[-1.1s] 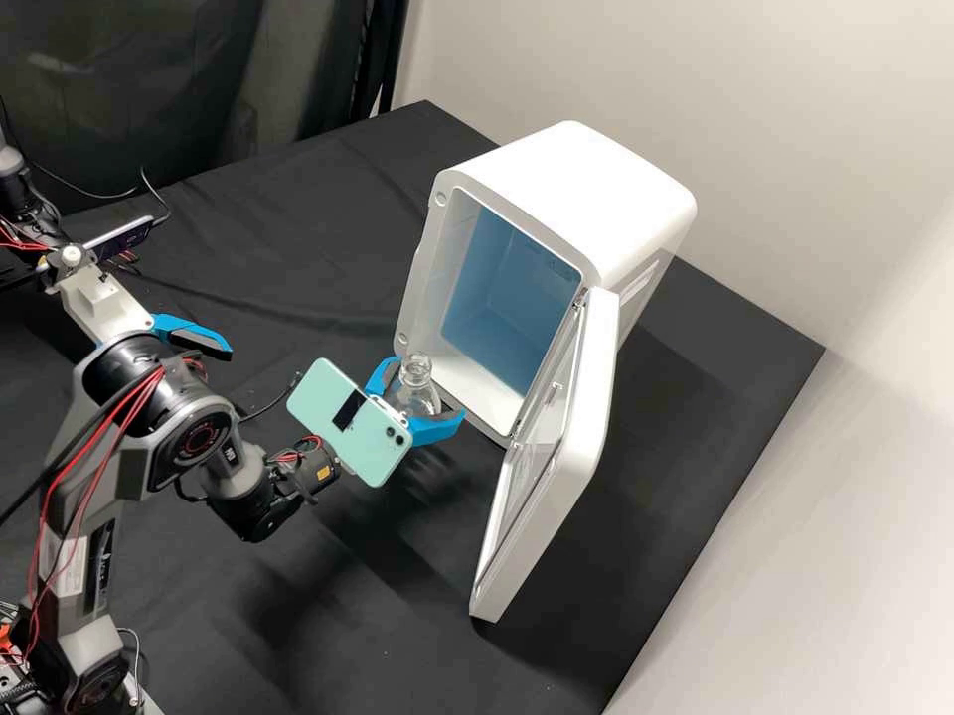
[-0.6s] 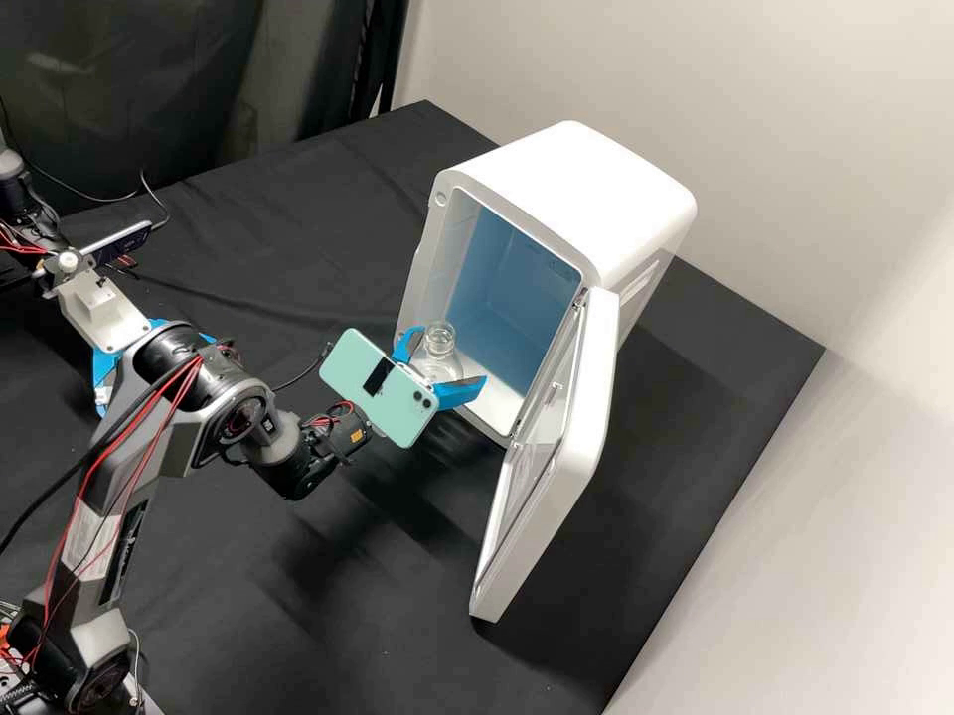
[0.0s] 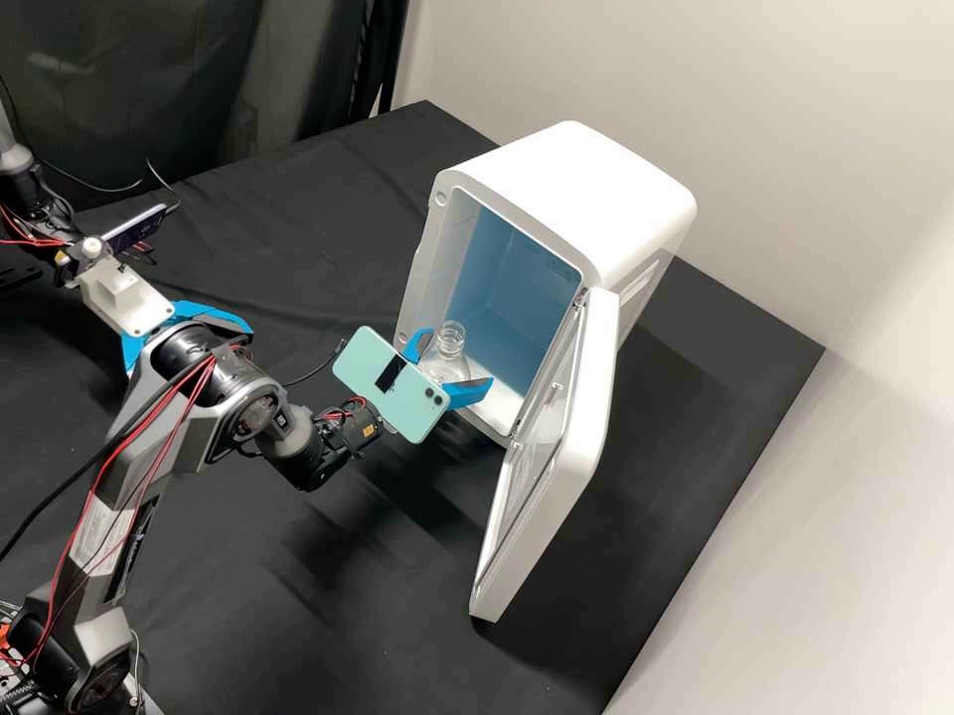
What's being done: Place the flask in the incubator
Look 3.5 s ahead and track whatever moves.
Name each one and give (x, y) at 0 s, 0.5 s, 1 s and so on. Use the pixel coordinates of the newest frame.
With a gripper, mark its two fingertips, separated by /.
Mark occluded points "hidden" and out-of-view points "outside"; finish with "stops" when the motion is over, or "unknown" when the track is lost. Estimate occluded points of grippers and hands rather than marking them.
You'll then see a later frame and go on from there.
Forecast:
clear glass flask: (444, 365) (446, 368) (446, 374) (446, 377) (449, 372) (457, 364) (457, 368) (474, 362)
robot's left gripper: (146, 396)/(245, 328) (180, 377)/(264, 307) (208, 354)/(277, 284) (209, 352)/(277, 282) (229, 314)/(283, 245) stops
robot's right gripper: (458, 386) (458, 396) (456, 400) (470, 390) (472, 391) (500, 391) (499, 379) (537, 357)

